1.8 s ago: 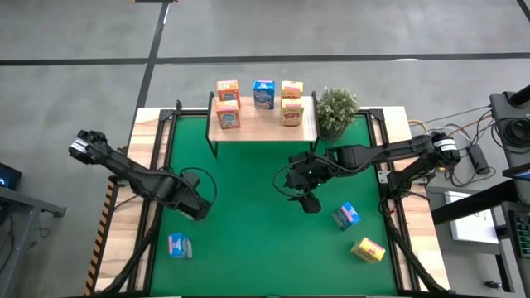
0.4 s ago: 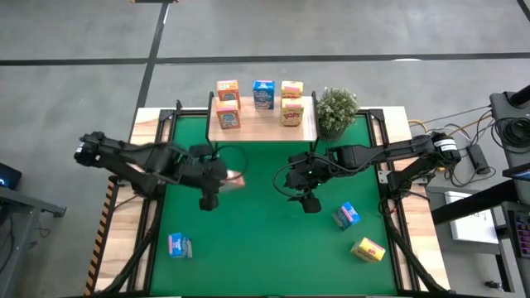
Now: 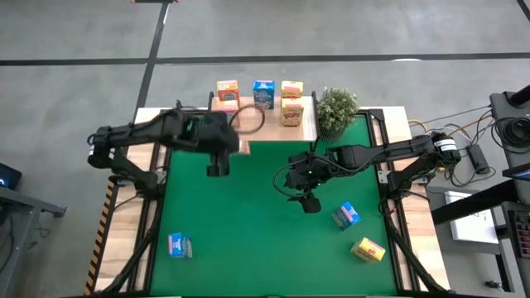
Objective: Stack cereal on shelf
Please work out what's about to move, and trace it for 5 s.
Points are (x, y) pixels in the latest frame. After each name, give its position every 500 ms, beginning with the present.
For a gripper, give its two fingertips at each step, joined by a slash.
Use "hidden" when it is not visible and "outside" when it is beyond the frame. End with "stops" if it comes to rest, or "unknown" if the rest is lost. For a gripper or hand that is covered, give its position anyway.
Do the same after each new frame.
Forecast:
orange cereal box: (238, 147) (229, 129) stops
robot's left gripper: (231, 142)/(231, 151) (231, 125)/(230, 134) (234, 120)/(233, 131) (235, 116)/(234, 128) (233, 104)/(234, 118) (222, 103)/(225, 115) (220, 115)/(223, 126) (203, 106)/(209, 116) stops
robot's right gripper: (287, 200)/(284, 188) (287, 200)/(284, 188) (287, 200)/(284, 188) (286, 200)/(283, 188) (284, 200)/(280, 187) (271, 179)/(271, 167) (264, 143)/(264, 142) (255, 124)/(255, 124) (247, 118)/(247, 118) (243, 119)/(243, 119) (242, 118)/(242, 118)

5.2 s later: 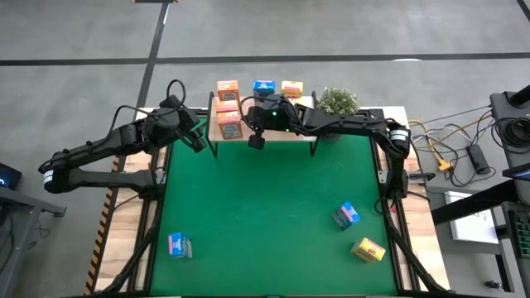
robot's left gripper: (202, 110)/(208, 119) (202, 110)/(209, 120) (204, 112)/(209, 121) (205, 111)/(206, 113) (215, 126)/(215, 126) (226, 153)/(226, 153) (227, 164)/(227, 164) stops
robot's right gripper: (241, 118)/(241, 118) (240, 120)/(240, 120) (244, 109)/(244, 109) (248, 105)/(248, 105) (279, 135)/(279, 135) (304, 174)/(304, 174) (330, 204)/(330, 204) (349, 201)/(350, 200) (344, 208)/(355, 200) (341, 217)/(354, 206) (340, 220)/(351, 209)

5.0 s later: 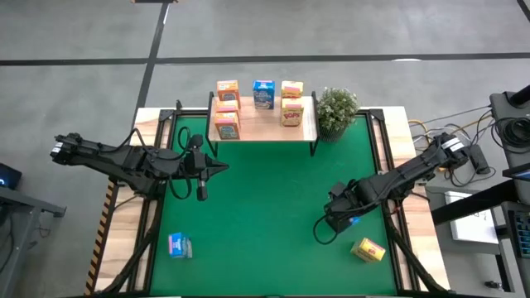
blue cereal box: (346, 216) (344, 214) (342, 213) (317, 199) (277, 179) (258, 151) (261, 140) (264, 129) (267, 120) stops
robot's right gripper: (340, 219)/(351, 209) (342, 217)/(350, 210) (341, 217)/(347, 211) (318, 201)/(323, 194) (282, 181)/(286, 172) (263, 153)/(266, 144) (266, 126)/(269, 118) (265, 122)/(268, 113) (263, 123)/(268, 110) (267, 134)/(270, 120) (267, 160)/(268, 146)

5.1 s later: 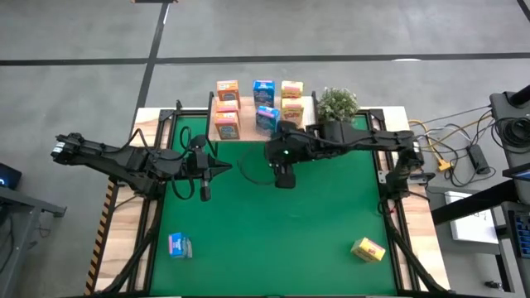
blue cereal box: (267, 122) (267, 122) (267, 122) (267, 122) (267, 122) (267, 122) (267, 122) (267, 122) (267, 121) (265, 117) (264, 111)
robot's left gripper: (232, 166)/(232, 166) (234, 162)/(234, 162) (242, 158)/(242, 158) (253, 133)/(253, 133) (260, 122)/(260, 122) (267, 111)/(267, 113) (268, 106)/(267, 118) (268, 108)/(266, 120) (268, 111)/(266, 120) (267, 110)/(266, 117) (264, 100)/(263, 107)
robot's right gripper: (268, 164)/(269, 150) (273, 169)/(274, 156) (292, 168)/(293, 154) (300, 168)/(301, 154) stops

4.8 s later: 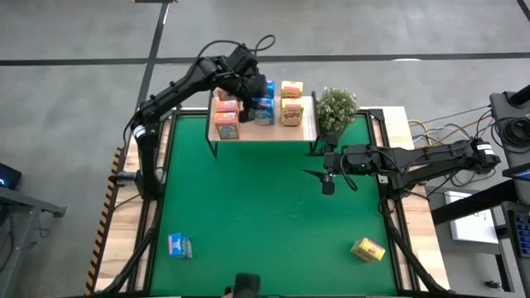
robot's left gripper: (265, 101)/(264, 108) (265, 102)/(265, 109) (265, 102)/(265, 109) (265, 101)/(265, 109) (265, 96)/(265, 106) (262, 115)/(263, 125) (247, 169)/(250, 180) (208, 205)/(216, 214) (172, 234)/(184, 237) (166, 244)/(180, 247) (171, 242)/(185, 244)

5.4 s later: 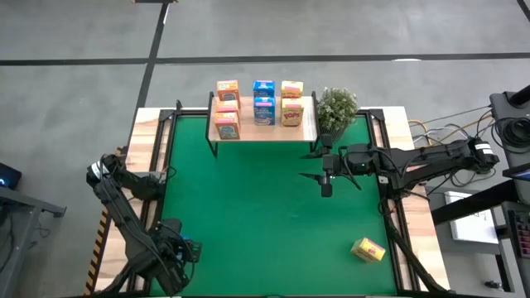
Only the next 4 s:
robot's left gripper: (170, 244)/(186, 247) (167, 242)/(185, 246) (169, 243)/(184, 246) (171, 245)/(183, 248) (191, 231)/(202, 238) (166, 249)/(184, 253) (169, 247)/(186, 251) (173, 249)/(185, 252) (175, 250)/(184, 253)

